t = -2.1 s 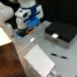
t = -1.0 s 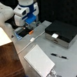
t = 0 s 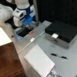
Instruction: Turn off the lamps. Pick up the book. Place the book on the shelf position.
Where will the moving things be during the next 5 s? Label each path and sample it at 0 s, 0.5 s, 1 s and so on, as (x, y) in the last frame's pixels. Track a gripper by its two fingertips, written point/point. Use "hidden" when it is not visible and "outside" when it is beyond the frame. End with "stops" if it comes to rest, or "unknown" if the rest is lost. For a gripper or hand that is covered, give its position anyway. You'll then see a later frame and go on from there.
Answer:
gripper: (23, 27)/(30, 22) (25, 26)/(32, 22) (26, 27)/(33, 22) (27, 28)/(33, 23) (27, 30)/(33, 26) (27, 30)/(33, 26) (29, 29)/(31, 27) (30, 28)/(30, 28) (30, 28)/(30, 27) (28, 29)/(32, 26) (27, 30)/(33, 25)

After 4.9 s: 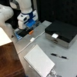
gripper: (27, 30)/(33, 25) (27, 30)/(33, 25) (27, 30)/(33, 25) (29, 28)/(31, 27) (30, 28)/(30, 28) (30, 28)/(30, 28) (30, 30)/(30, 30) (31, 33)/(31, 33) (32, 36)/(32, 36) (32, 37)/(32, 37) (33, 38)/(33, 38)

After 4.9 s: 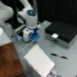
gripper: (33, 38)/(33, 38) (33, 38)/(33, 38) (34, 38)/(34, 38) (34, 37)/(34, 37) (31, 33)/(31, 33) (31, 31)/(31, 31) (30, 28)/(30, 28) (28, 28)/(31, 26) (27, 28)/(33, 24) (27, 26)/(34, 22) (31, 26)/(38, 22)

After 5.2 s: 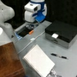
gripper: (33, 27)/(39, 23) (34, 28)/(40, 25) (35, 31)/(39, 30) (39, 39)/(42, 38) (42, 44)/(44, 45) (43, 45)/(43, 47) (41, 45)/(41, 47) (40, 45)/(40, 48) (40, 47)/(39, 49) (39, 48)/(38, 50) (39, 48)/(38, 50)

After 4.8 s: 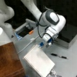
white spiral notebook: (39, 61) (40, 61) (41, 61) (41, 60) (41, 57) (40, 53) (38, 48) (37, 43) (36, 37) (32, 34) (23, 35)
gripper: (39, 48)/(38, 50) (39, 49)/(38, 50) (39, 50)/(39, 50) (40, 48)/(40, 49) (41, 46)/(41, 46) (41, 41)/(40, 42) (39, 35)/(39, 35) (40, 30)/(39, 30) (40, 24)/(39, 24) (37, 20)/(36, 20) (30, 21)/(30, 22)

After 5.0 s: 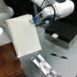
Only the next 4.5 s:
white spiral notebook: (23, 35) (16, 38) (7, 44) (3, 47) (1, 48) (0, 50) stops
gripper: (30, 21)/(30, 22) (24, 24)/(24, 24) (15, 29)/(15, 30) (7, 32)/(7, 32) (2, 33)/(2, 33) (2, 33)/(2, 33) (6, 31)/(5, 32) (20, 22)/(17, 25) (30, 19)/(27, 21) (38, 26)/(40, 24)

